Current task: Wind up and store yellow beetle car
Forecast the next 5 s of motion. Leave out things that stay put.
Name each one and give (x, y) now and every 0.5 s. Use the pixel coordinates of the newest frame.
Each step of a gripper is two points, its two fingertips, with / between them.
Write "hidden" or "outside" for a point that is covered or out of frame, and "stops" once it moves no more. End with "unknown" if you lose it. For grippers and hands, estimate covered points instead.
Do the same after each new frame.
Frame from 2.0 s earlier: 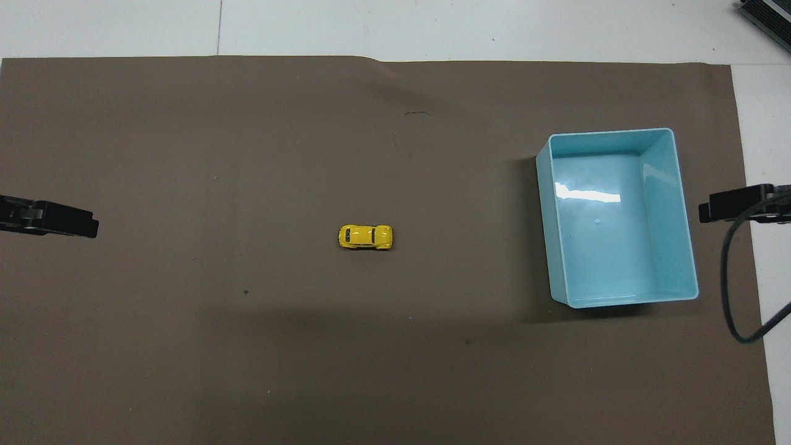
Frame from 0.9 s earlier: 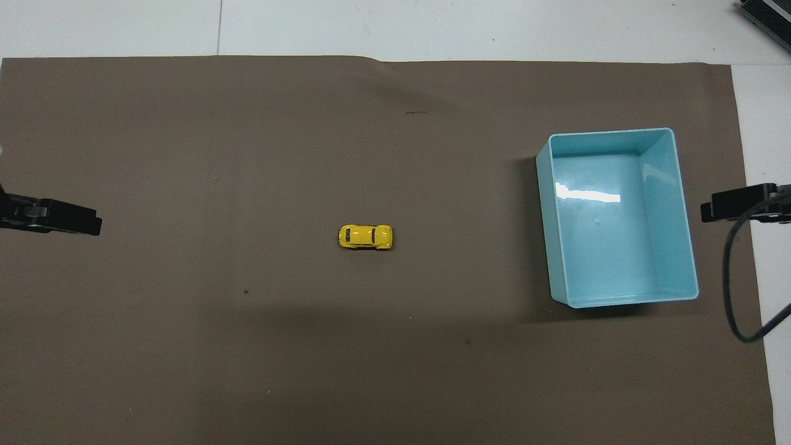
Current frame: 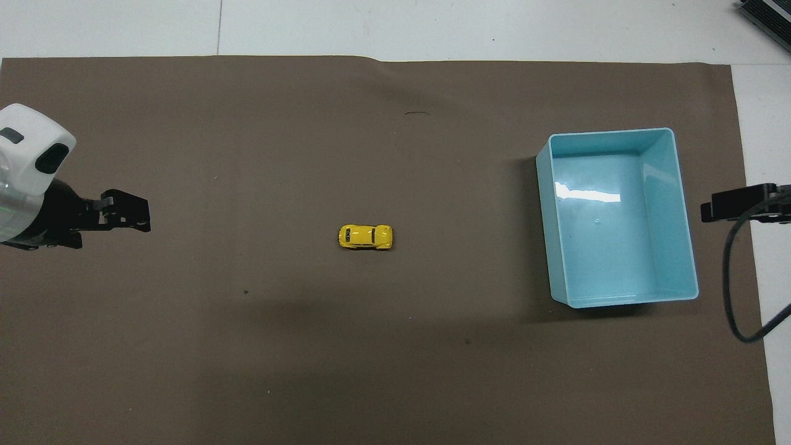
yellow beetle toy car: (366, 236) (366, 236) (366, 236) (366, 236) (366, 236) (366, 236) (366, 236) (366, 236) (366, 236) (366, 236) (337, 232)
robot's left gripper: (140, 224)/(74, 238) (180, 220)/(125, 252) (207, 214)/(168, 261) (251, 203)/(231, 254) (315, 207)/(308, 256) (337, 201)/(338, 248) (365, 214)/(368, 258) (366, 214)/(369, 253) (365, 220)/(367, 246) (363, 224)/(365, 241) (339, 221)/(339, 239)

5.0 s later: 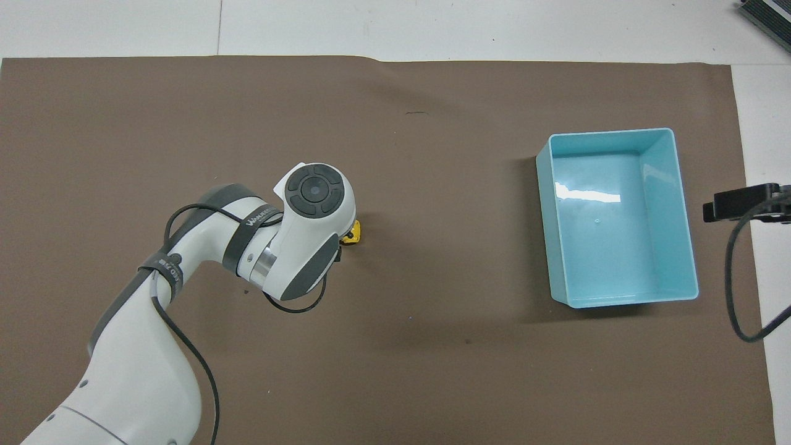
yellow beetle toy car: (334, 231) (302, 225) (346, 225) (434, 226) (495, 226) (511, 226) stops
robot's left gripper: (334, 220)/(335, 238) (294, 212)/(294, 230) (294, 202)/(294, 235) (295, 188)/(294, 235) (296, 186)/(295, 234) (291, 164)/(288, 214) (269, 147)/(253, 200) (253, 147)/(219, 195) (231, 159)/(182, 193) (198, 167)/(142, 191) (157, 174)/(95, 188)
robot's right gripper: (782, 214)/(710, 212) (782, 214)/(710, 212) (783, 214)/(710, 212) (781, 214)/(709, 213) (780, 214)/(707, 213) (781, 219)/(708, 218) (781, 220)/(709, 219) (767, 211)/(699, 229) (742, 200)/(687, 244) (709, 195)/(673, 258) (659, 196)/(643, 270)

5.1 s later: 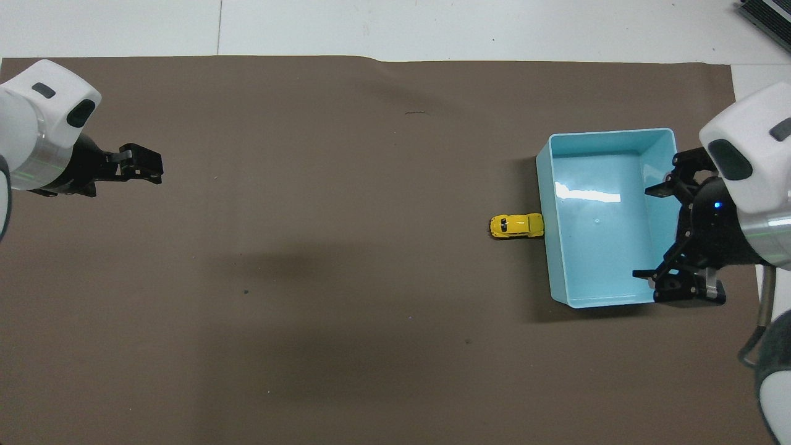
robot's left gripper: (154, 175)/(93, 188) (122, 196)/(58, 195) (84, 213)/(14, 203) (55, 225)/outside (57, 226)/outside (67, 222)/outside stops
robot's right gripper: (657, 196)/(642, 270) (626, 200)/(635, 275) (605, 201)/(618, 270) (592, 195)/(604, 260) (573, 192)/(583, 251) (554, 189)/(564, 243) (544, 191)/(552, 241) (535, 193)/(544, 240) (524, 196)/(532, 241) (516, 195)/(523, 238) (511, 196)/(518, 238)

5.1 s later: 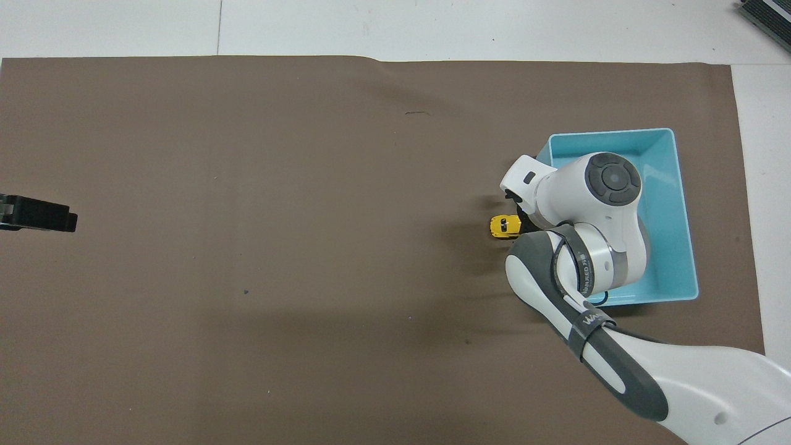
yellow beetle toy car: (517, 226) (517, 226) (517, 227) (512, 224) (505, 219) (501, 215) (502, 212) (519, 209) (545, 206) (574, 201) (596, 202)
robot's right gripper: (511, 197)/(518, 239) (510, 204)/(518, 245) (507, 212)/(513, 242) (507, 213)/(511, 234) (494, 207)/(498, 229) (485, 203)/(488, 226) (490, 198)/(494, 221) (506, 197)/(510, 222) (535, 193)/(538, 219) (559, 189)/(563, 214) (591, 191)/(596, 216)

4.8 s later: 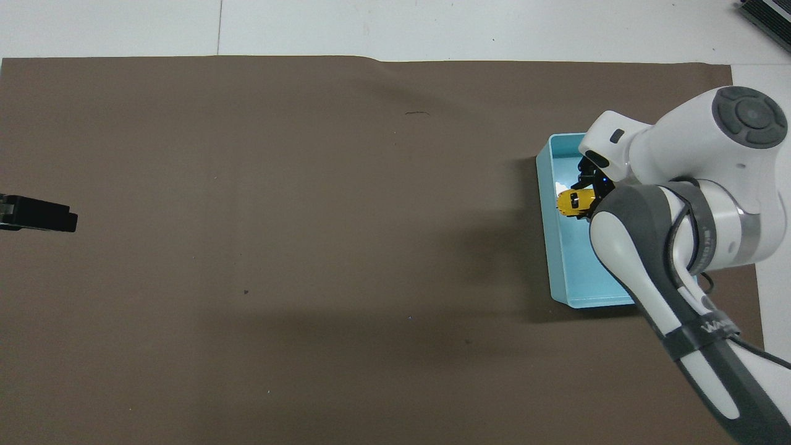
yellow beetle toy car: (591, 200) (608, 205) (624, 216) (620, 220) (611, 224) (606, 226) (600, 229) (601, 229) (618, 227) (627, 225) (627, 225)
robot's right gripper: (586, 189)/(591, 214) (601, 197)/(606, 222) (612, 205)/(617, 229) (608, 210)/(612, 233) (601, 212)/(606, 235) (592, 216)/(596, 238) (589, 217)/(594, 239) (589, 214)/(595, 242) (589, 205)/(598, 247) (592, 197)/(601, 240) (599, 190)/(609, 234)

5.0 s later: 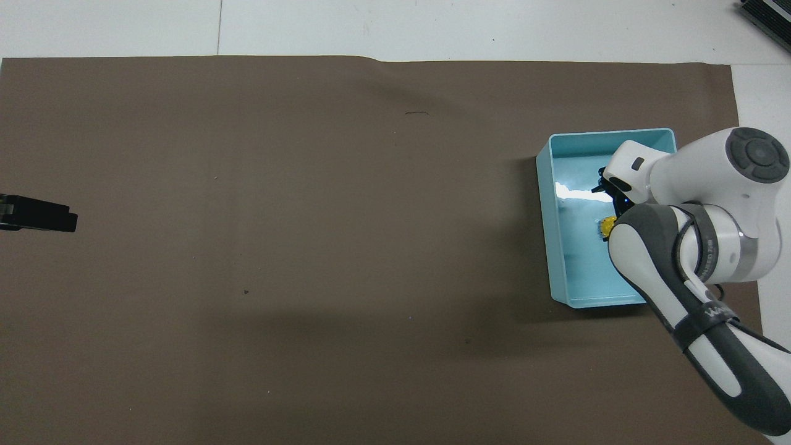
robot's right gripper: (598, 190)/(609, 235) (609, 181)/(620, 228) (616, 175)/(626, 224) (643, 169)/(652, 223) (651, 164)/(660, 220) (652, 153)/(659, 211) (666, 143)/(655, 205) (687, 149)/(663, 208) (701, 169)/(661, 217) (731, 187)/(673, 215) (727, 202)/(661, 210)

